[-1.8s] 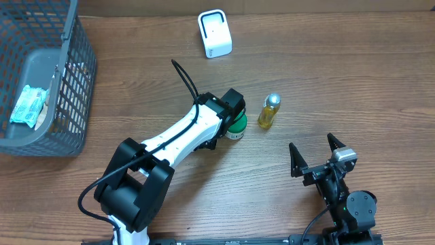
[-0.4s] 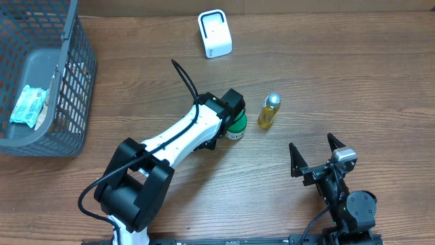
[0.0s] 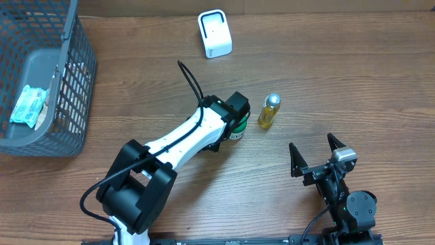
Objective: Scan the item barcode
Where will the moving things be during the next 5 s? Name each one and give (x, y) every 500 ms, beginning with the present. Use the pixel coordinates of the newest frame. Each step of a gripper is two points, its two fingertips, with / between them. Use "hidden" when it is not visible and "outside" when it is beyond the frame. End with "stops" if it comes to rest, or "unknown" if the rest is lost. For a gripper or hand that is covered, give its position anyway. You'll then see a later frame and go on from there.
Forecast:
small teal box: hidden hidden hidden hidden hidden hidden hidden (192, 143) (195, 143) (201, 140) (206, 138)
robot's left gripper: (189, 140)/(190, 140) (191, 141)/(192, 141) (191, 140)/(192, 140) (189, 140)/(190, 140) (187, 143)/(188, 143) (182, 141)/(197, 146) (183, 143)/(199, 146) (181, 145)/(196, 147) (184, 147)/(199, 148) (198, 146)/(200, 146) (204, 143)/(209, 143)

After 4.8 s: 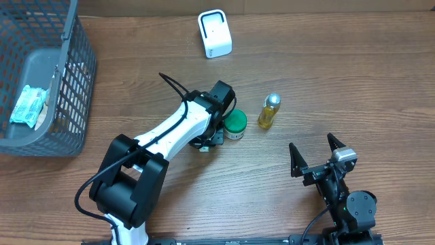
robot's left gripper: (200, 143)/(205, 144) (207, 144)/(212, 144) (206, 145)/(215, 145) (199, 145)/(224, 146) (197, 146)/(226, 146) (196, 146)/(226, 147) (188, 115)/(219, 118) (121, 28)/(166, 27) (7, 25)/(52, 6) outside/(18, 47) (34, 111)/(55, 83)

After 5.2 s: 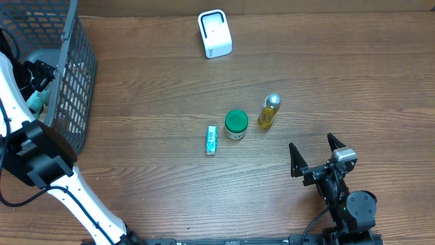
beige and brown snack bag: (63, 99) (63, 99) (63, 99) (60, 97) (47, 87) (29, 46) (84, 42) (153, 65) (163, 92) (167, 111) (173, 118)
robot's left gripper: (35, 112)/(55, 84) (39, 115)/(59, 89) (47, 122)/(66, 97) (55, 121)/(67, 104) (54, 108)/(56, 105) outside (77, 56)/(81, 52) (139, 77)/(144, 75) (148, 108)/(152, 106) (154, 124)/(158, 121) (161, 130)/(164, 128)

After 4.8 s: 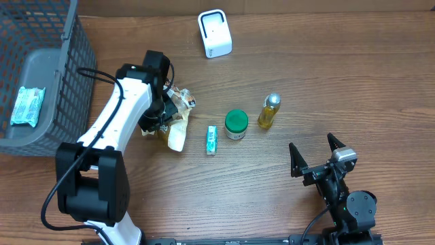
beige and brown snack bag: (171, 116) (177, 119) (183, 121) (184, 118) (189, 120) stops
robot's left gripper: (159, 127)/(162, 125) (161, 129)/(165, 127) (170, 129)/(174, 127) (171, 125)/(175, 123) (158, 131)/(187, 117) (168, 105)/(181, 101) (170, 121)/(185, 117) (143, 69)/(164, 65) (24, 18)/(57, 11) outside/(7, 54) (17, 102)/(41, 95)

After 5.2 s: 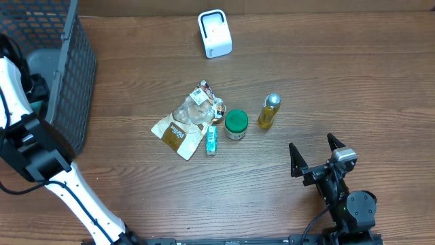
teal wipes packet: (28, 106) hidden (28, 106) (43, 99) (52, 94) (52, 95) (41, 88) (26, 64) (50, 49) (113, 77) (142, 115)
robot's left gripper: (22, 108)/(45, 101) (28, 112)/(43, 108) (39, 108)/(40, 107) (32, 82)/(32, 82) (22, 95)/(48, 77) (41, 111)/(67, 93) (47, 107)/(60, 98) (11, 77)/(26, 65) (33, 61)/(54, 50) (122, 91)/(142, 88) (137, 120)/(155, 118)

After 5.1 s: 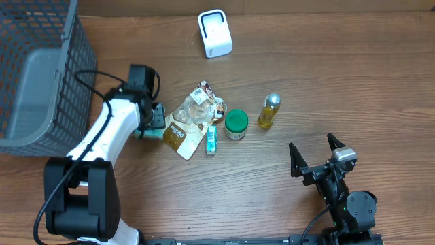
robot's left gripper: (138, 125)/(157, 122) (141, 127)/(155, 126) (143, 133)/(157, 132) (143, 137)/(157, 135) (146, 125)/(152, 124) (147, 135)/(154, 134) (148, 135)/(154, 134) (148, 137)/(154, 137) (133, 84)/(144, 82) (91, 86)/(127, 77) (91, 86)/(127, 77)

